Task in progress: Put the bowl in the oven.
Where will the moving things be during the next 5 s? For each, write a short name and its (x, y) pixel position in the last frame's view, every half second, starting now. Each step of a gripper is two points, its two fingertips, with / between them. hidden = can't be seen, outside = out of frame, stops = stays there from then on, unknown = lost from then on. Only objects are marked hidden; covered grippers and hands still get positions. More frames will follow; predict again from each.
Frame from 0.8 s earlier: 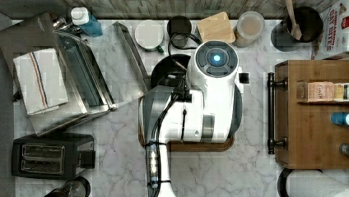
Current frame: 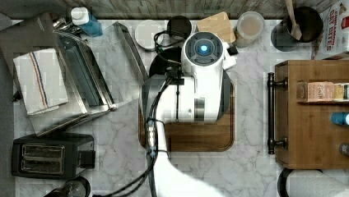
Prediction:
black bowl: (171, 69) (149, 66) hidden (95, 82) hidden hidden hidden hidden hidden hidden (71, 90)
gripper: (198, 80)/(193, 78) (177, 63)/(172, 63) (153, 59)/(148, 61) (126, 52)/(122, 54) (105, 62)/(101, 64) (97, 72)/(93, 74) (95, 69)/(91, 70) (96, 77)/(92, 79) (99, 79)/(83, 84) (109, 69)/(87, 73) (122, 46)/(97, 48)

